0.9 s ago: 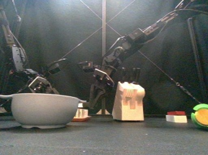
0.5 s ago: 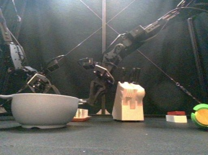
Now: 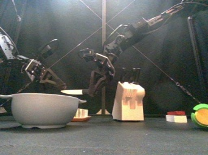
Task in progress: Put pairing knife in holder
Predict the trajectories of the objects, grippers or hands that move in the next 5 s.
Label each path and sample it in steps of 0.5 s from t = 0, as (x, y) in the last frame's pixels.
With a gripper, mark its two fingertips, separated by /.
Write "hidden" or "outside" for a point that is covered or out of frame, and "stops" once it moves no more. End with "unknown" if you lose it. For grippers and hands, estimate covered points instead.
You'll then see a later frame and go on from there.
paring knife with black handle: (78, 92) (83, 69) (108, 56) (133, 42) (156, 51) (153, 63) (151, 70) (150, 71) (150, 74) (148, 77) (146, 80)
robot's left gripper: (67, 85)/(64, 83) (61, 69)/(61, 65) (54, 65)/(54, 61) (53, 67)/(54, 64) (53, 69)/(53, 66) (52, 69)/(53, 66) (52, 70)/(52, 67) stops
robot's right gripper: (90, 90)/(91, 92) (93, 65)/(96, 69) (112, 38)/(116, 42) (143, 27)/(148, 31) (165, 35)/(170, 38) (162, 57)/(166, 58) (158, 57)/(162, 58) (156, 58)/(160, 59) (157, 61)/(161, 62) (155, 64)/(159, 66) (151, 66)/(155, 67)

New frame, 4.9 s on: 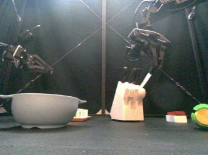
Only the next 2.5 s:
paring knife with black handle: (146, 79) (143, 82) (141, 84) (139, 85) (138, 86) (136, 89)
wooden knife block: (128, 102) (127, 102) (126, 102) (124, 102) stops
robot's right gripper: (152, 66)/(156, 67) (147, 68)/(152, 69) (135, 70)/(148, 74) (134, 74)/(146, 77) (135, 76)/(144, 78) (132, 76)/(145, 78)

